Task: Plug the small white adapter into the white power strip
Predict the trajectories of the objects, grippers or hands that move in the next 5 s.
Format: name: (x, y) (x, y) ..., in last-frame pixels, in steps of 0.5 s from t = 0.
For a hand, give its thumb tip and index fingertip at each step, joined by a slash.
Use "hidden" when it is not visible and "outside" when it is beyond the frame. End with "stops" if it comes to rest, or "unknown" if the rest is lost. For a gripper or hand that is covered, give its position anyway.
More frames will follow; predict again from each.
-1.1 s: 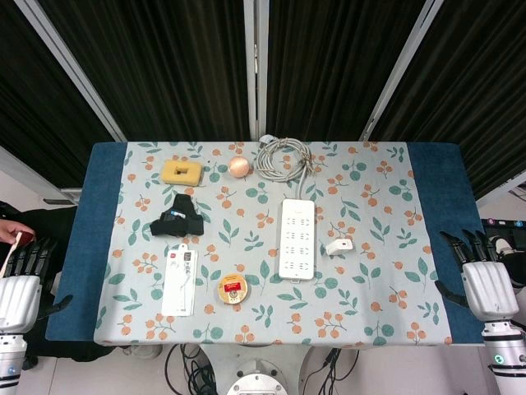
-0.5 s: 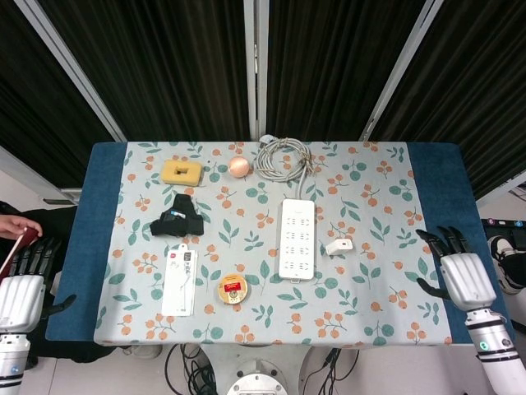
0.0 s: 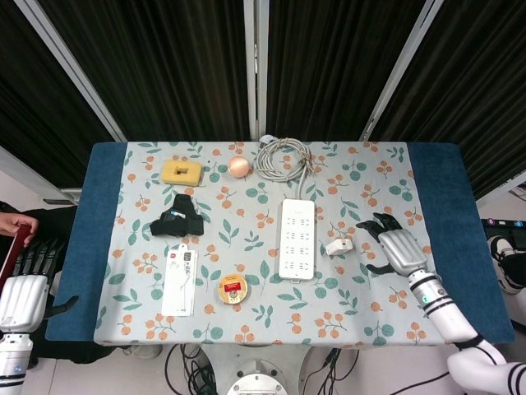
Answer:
small white adapter: (339, 247) (339, 247) (339, 246) (337, 239) (331, 221) (312, 214) (306, 214) (303, 215) (301, 216) stops
right robot hand: (367, 266)/(357, 225) (344, 257)/(337, 231) (343, 252)/(337, 235) (341, 244)/(338, 230) (335, 226)/(332, 212) (315, 221)/(311, 205) (307, 221)/(304, 205) (304, 221)/(301, 205) (300, 222)/(297, 206) (298, 224)/(294, 208) (299, 226)/(294, 209)
human hand: (18, 235)/(29, 242) (18, 239)/(34, 241) (16, 241)/(33, 242) (10, 242)/(25, 247) (13, 241)/(30, 245) (14, 244)/(36, 243) (15, 248)/(37, 242) (16, 249)/(37, 243) (15, 248)/(35, 245) (18, 244)/(37, 246) (18, 244)/(38, 246)

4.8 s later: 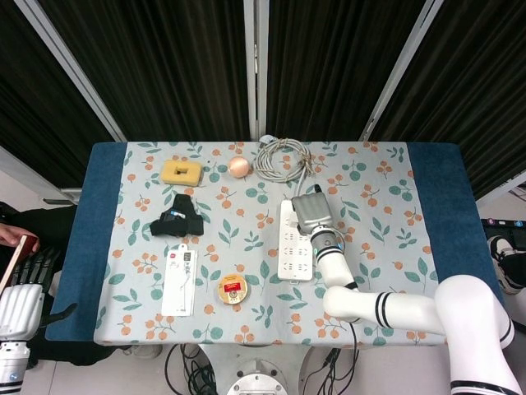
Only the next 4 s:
right robot hand: (298, 225)/(294, 209) (299, 227)/(293, 208) (305, 229)/(295, 202) (298, 225)/(293, 214) (289, 219)/(283, 207) (280, 225)/(273, 213) (273, 229)/(265, 217) (284, 221)/(277, 209) (336, 230)/(328, 214)
human hand: (18, 244)/(38, 246) (18, 244)/(38, 246) (18, 244)/(37, 244) (19, 241)/(39, 243) (19, 241)/(39, 243) (19, 241)/(39, 243) (19, 241)/(39, 243) (21, 242)/(39, 243) (40, 240)/(56, 236)

